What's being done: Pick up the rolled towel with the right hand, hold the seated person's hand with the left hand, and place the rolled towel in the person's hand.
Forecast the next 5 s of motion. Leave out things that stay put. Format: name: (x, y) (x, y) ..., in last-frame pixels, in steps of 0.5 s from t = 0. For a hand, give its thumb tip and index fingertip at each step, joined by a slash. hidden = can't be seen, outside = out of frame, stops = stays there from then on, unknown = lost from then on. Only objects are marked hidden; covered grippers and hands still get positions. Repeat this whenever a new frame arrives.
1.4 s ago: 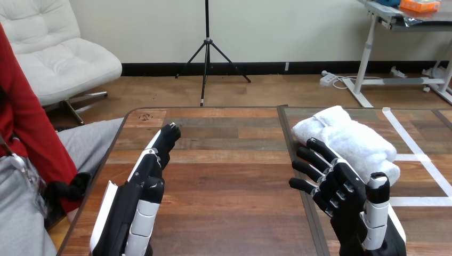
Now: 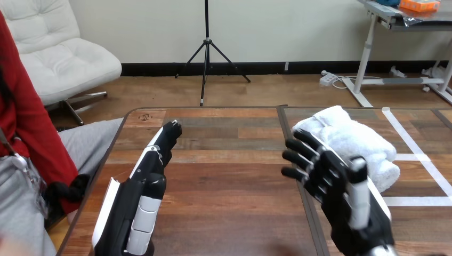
right robot hand: (357, 161)/(295, 132) (343, 139)/(294, 116) (328, 116)/(294, 100) (314, 93)/(293, 83) (319, 78)/(312, 66) (324, 62)/(331, 49) (330, 47)/(350, 31) (338, 33)/(361, 25) (333, 51)/(374, 25) (328, 83)/(374, 35) (332, 105)/(377, 59)

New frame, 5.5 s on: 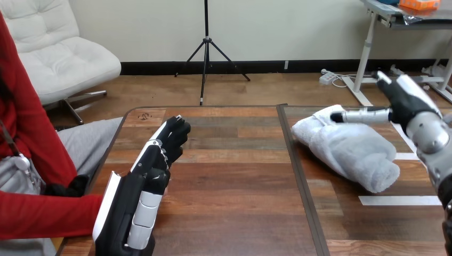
rolled white towel: (346, 148) (346, 148) (346, 148) (347, 149) (346, 151) (343, 154) (340, 156) (338, 158) (335, 157) (324, 155) (313, 142)
left robot hand: (159, 173)/(179, 117) (159, 173)/(179, 117) (159, 173)/(179, 117) (158, 173)/(179, 117) (157, 173)/(178, 116) (156, 172)/(178, 116) (152, 171)/(174, 114) (146, 168)/(169, 111) (144, 167)/(167, 108) (147, 167)/(168, 110) (148, 170)/(160, 120)
right robot hand: (333, 117)/(378, 74) (333, 138)/(375, 96) (333, 161)/(372, 121) (334, 170)/(374, 132) (336, 178)/(374, 142) (336, 182)/(368, 142) (336, 182)/(363, 140) (335, 182)/(357, 139) (333, 182)/(355, 139) (324, 182)/(346, 139) (315, 175)/(339, 131)

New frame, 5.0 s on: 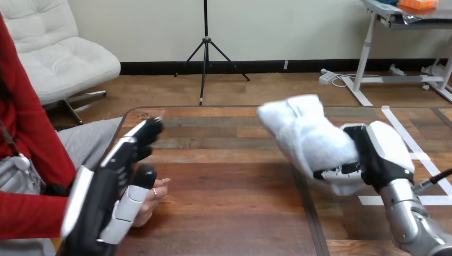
rolled white towel: (313, 142) (319, 118) (325, 103) (329, 92) (331, 89) (333, 89) (334, 91) (333, 91) (333, 91) (332, 90) (331, 88)
left robot hand: (148, 170)/(160, 120) (165, 186)/(143, 128) (162, 198)/(133, 132) (158, 208)/(128, 137) (153, 216)/(129, 142) (144, 223)/(127, 151) (136, 228)/(124, 162) (134, 232)/(123, 169) (135, 234)/(128, 172) (138, 234)/(137, 174) (140, 232)/(145, 176)
right robot hand: (315, 175)/(339, 131) (321, 155)/(350, 111) (323, 144)/(356, 99) (325, 136)/(361, 90) (326, 134)/(364, 87) (328, 134)/(366, 87) (328, 135)/(367, 88) (328, 136)/(366, 88) (327, 136)/(365, 88) (326, 135)/(365, 87) (325, 133)/(364, 84)
person's hand: (169, 180)/(167, 189) (172, 179)/(169, 188) (171, 179)/(168, 189) (172, 181)/(169, 190) (176, 184)/(173, 194) (182, 189)/(177, 198) (186, 192)/(181, 201) (188, 192)/(183, 202) (188, 193)/(183, 202) (191, 195)/(186, 203) (193, 195)/(187, 204)

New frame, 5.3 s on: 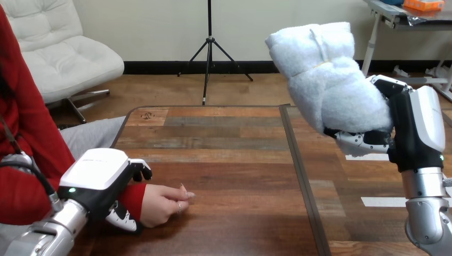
left robot hand: (140, 229)/(149, 177) (140, 227)/(146, 181) (139, 226)/(142, 182) (137, 224)/(137, 182) (136, 223)/(133, 183) (135, 223)/(131, 183) (137, 224)/(131, 182) (137, 224)/(131, 180) (138, 218)/(132, 176) (140, 210)/(132, 168) (141, 202)/(132, 160)
person's hand: (194, 194)/(188, 204) (198, 194)/(192, 203) (205, 194)/(199, 203) (208, 193)/(202, 201) (206, 190)/(200, 199) (203, 187)/(198, 196) (201, 182)/(198, 191) (200, 181)/(198, 189) (201, 174)/(209, 189) (201, 162)/(219, 185) (198, 148)/(223, 178)

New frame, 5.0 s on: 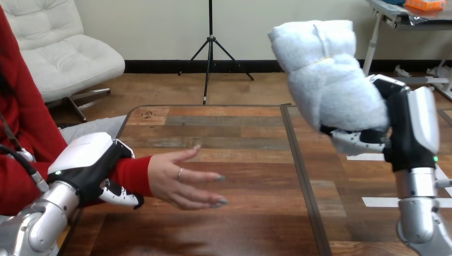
rolled white towel: (330, 83) (319, 92) (310, 101) (301, 110) (290, 117) (281, 121) (274, 126) (270, 130) (265, 133) (258, 135) (252, 135)
left robot hand: (141, 202)/(132, 160) (142, 200)/(133, 158) (144, 200)/(134, 157) (145, 200)/(135, 157) (149, 196)/(139, 154) (156, 188)/(145, 145) (163, 178)/(151, 135) (169, 168)/(155, 125) (172, 161)/(158, 117) (173, 155)/(159, 112) (174, 150)/(159, 107)
right robot hand: (322, 129)/(363, 81) (312, 135)/(353, 90) (303, 143)/(343, 98) (295, 150)/(333, 107) (285, 156)/(322, 113) (277, 160)/(312, 118) (270, 165)/(305, 122) (266, 168)/(300, 126) (262, 170)/(295, 129) (255, 173)/(288, 131) (247, 173)/(281, 131)
person's hand: (198, 148)/(223, 178) (199, 146)/(225, 176) (200, 146)/(227, 175) (201, 147)/(229, 174) (205, 143)/(234, 168) (209, 132)/(240, 151) (213, 121)/(245, 133) (218, 111)/(251, 117) (220, 105)/(258, 107) (221, 101)/(262, 101) (219, 95)/(259, 95)

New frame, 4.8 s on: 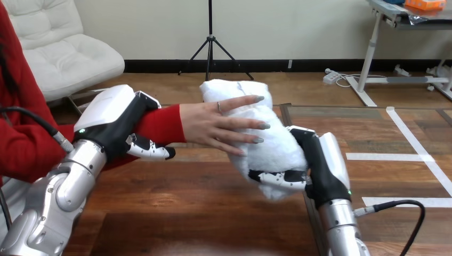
rolled white towel: (254, 136) (249, 132) (246, 127) (243, 125) (242, 123) (241, 121) (240, 120) (236, 120) (230, 119) (227, 119) (222, 127)
left robot hand: (174, 152)/(160, 109) (174, 148)/(158, 105) (173, 144)/(157, 101) (173, 144)/(157, 100) (173, 142)/(158, 98) (174, 140)/(159, 95) (178, 136)/(163, 90) (193, 119)/(175, 73) (198, 100)/(176, 51) (180, 107)/(171, 61) (171, 129)/(174, 82)
right robot hand: (250, 174)/(283, 132) (244, 172)/(278, 129) (239, 166)/(274, 123) (235, 166)/(271, 123) (233, 165)/(270, 122) (232, 164)/(270, 120) (231, 163)/(268, 120) (229, 162)/(264, 121) (232, 159)/(260, 125) (249, 156)/(260, 125) (267, 154)/(267, 123)
person's hand: (221, 98)/(263, 98) (217, 91)/(254, 90) (211, 86)/(246, 82) (206, 82)/(239, 77) (203, 79)/(236, 73) (202, 77)/(234, 70) (200, 74)/(232, 67) (199, 72)/(230, 64) (195, 70)/(226, 62) (189, 73)/(220, 63) (183, 84)/(213, 74)

